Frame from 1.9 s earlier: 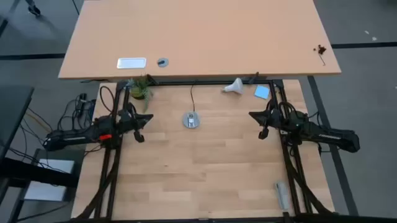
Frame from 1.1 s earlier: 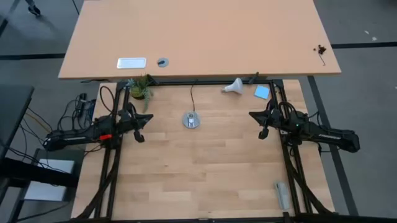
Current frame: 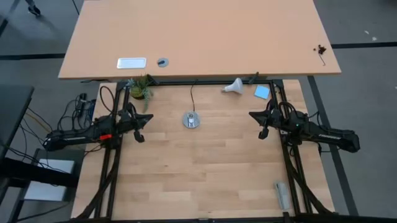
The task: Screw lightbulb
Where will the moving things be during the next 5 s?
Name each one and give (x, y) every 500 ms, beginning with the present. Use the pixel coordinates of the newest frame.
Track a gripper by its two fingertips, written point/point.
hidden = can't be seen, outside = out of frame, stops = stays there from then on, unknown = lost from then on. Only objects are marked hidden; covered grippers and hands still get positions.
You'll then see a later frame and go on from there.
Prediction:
robot's right gripper: (249, 113)/(249, 113) (249, 113)/(249, 113) (249, 113)/(249, 113) (251, 110)/(251, 110) (252, 103)/(252, 103) (241, 97)/(243, 94) (228, 89)/(230, 85) (222, 94)/(223, 88) (228, 93)/(228, 85) (230, 94)/(230, 86) (232, 98)/(232, 92)

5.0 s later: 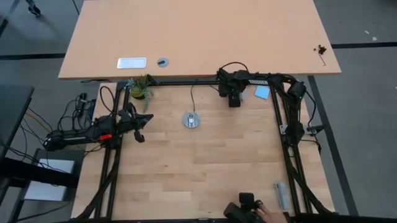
white lightbulb: (236, 92) (229, 112) (222, 127) (214, 129) (207, 129) (206, 129) (205, 129) (205, 132) (205, 133) (205, 131) (207, 122)
robot's left gripper: (153, 116)/(153, 116) (151, 113)/(151, 114) (146, 113)/(146, 113) (161, 126)/(161, 129) (178, 126)/(179, 134) (191, 129)/(192, 139) (191, 126)/(193, 136) (193, 128)/(193, 138) (198, 133)/(198, 142) (198, 133)/(198, 138) (202, 122)/(202, 127)
robot's right gripper: (232, 98)/(232, 92) (222, 115)/(222, 109) (214, 133)/(213, 127) (205, 135)/(205, 128) (199, 135)/(199, 128) (200, 135)/(200, 129) (199, 135)/(199, 128) (198, 139)/(198, 132) (199, 139)/(198, 132) (199, 139)/(199, 131) (203, 126)/(204, 115)

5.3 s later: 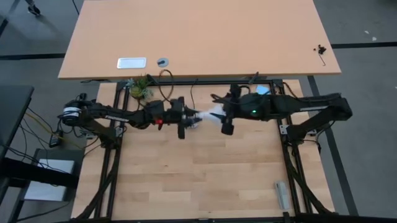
white lightbulb: (212, 114) (208, 99) (200, 92) (199, 97) (202, 100) (205, 100) (206, 95) (211, 91) (214, 97) (214, 108) (216, 109)
robot's left gripper: (201, 114)/(202, 118) (198, 99)/(198, 103) (190, 92)/(189, 98) (187, 97)/(186, 103) (190, 102)/(189, 108) (196, 103)/(195, 109) (199, 104)/(199, 111) (197, 106)/(197, 113) (187, 109)/(187, 109) (184, 108)/(184, 108) (192, 118)/(192, 118)
robot's right gripper: (212, 114)/(214, 102) (225, 111)/(228, 99) (220, 121)/(221, 112) (207, 115)/(208, 107) (197, 110)/(198, 98) (196, 107)/(197, 96) (194, 101)/(196, 93) (201, 96)/(204, 88) (211, 106)/(212, 98) (213, 118)/(213, 111) (213, 126)/(213, 119)

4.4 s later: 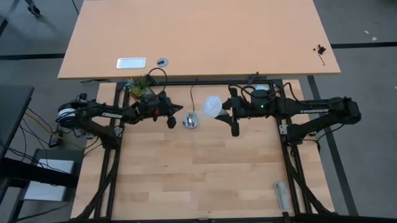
white lightbulb: (213, 107) (215, 109) (217, 111) (213, 109) (209, 107) (208, 108) (206, 107) stops
round silver lamp socket: (191, 120) (194, 120) (196, 120) (196, 118) (197, 116) (205, 119) stops
robot's left gripper: (183, 107)/(183, 107) (190, 116)/(190, 116) (196, 124)/(196, 124) (191, 115)/(191, 115) (193, 109)/(193, 109) (205, 122)/(205, 122) stops
robot's right gripper: (213, 117)/(213, 109) (214, 126)/(213, 119) (214, 121)/(215, 115) (205, 118)/(206, 112) (205, 114)/(206, 108) (205, 115)/(207, 109) (200, 113)/(203, 108) (200, 110)/(203, 105) (200, 112)/(202, 107) (199, 114)/(203, 107) (202, 115)/(205, 108)

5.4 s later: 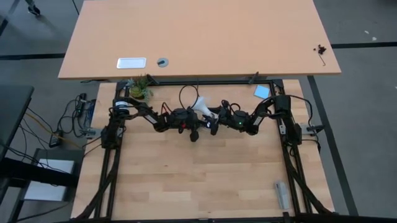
white lightbulb: (202, 107) (202, 104) (203, 97) (206, 103) (207, 106) (208, 108) (208, 110) (208, 108) (205, 102) stops
robot's left gripper: (207, 124)/(207, 124) (207, 124)/(207, 124) (209, 122)/(209, 122) (205, 112)/(205, 113) (209, 109)/(207, 114) (213, 109)/(210, 117) (213, 110)/(211, 118) (212, 109)/(210, 115) (209, 106)/(208, 110) stops
robot's right gripper: (203, 115)/(206, 108) (204, 111)/(206, 107) (206, 105)/(209, 100) (212, 111)/(214, 105) (211, 114)/(213, 107) (210, 113)/(211, 111) (208, 113)/(209, 111) (208, 115)/(210, 111) (213, 113)/(216, 108) (224, 114)/(227, 107) (224, 110)/(227, 102)

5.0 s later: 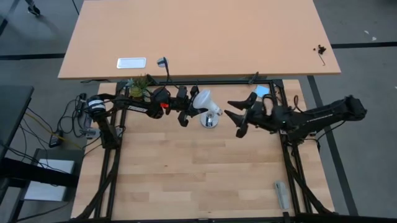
white lightbulb: (205, 102) (210, 102) (215, 102) (218, 103) (213, 126) (197, 145) (182, 164) (172, 187) (166, 201) stops
robot's left gripper: (209, 105)/(208, 109) (210, 106)/(208, 110) (209, 106)/(208, 109) (209, 105)/(208, 108) (210, 113)/(209, 115) (211, 113)/(210, 115) (210, 116)/(210, 117) (207, 129)/(207, 129) (206, 144)/(206, 144) (203, 162)/(203, 162) (204, 170)/(204, 170)
robot's right gripper: (224, 110)/(227, 102) (216, 107)/(217, 104) (216, 108)/(216, 107) (213, 109)/(214, 108) (213, 107)/(213, 106) (210, 109)/(211, 109) (211, 109)/(211, 109) (211, 112)/(211, 111) (210, 118)/(211, 116) (210, 120)/(211, 117) (209, 122)/(210, 119)

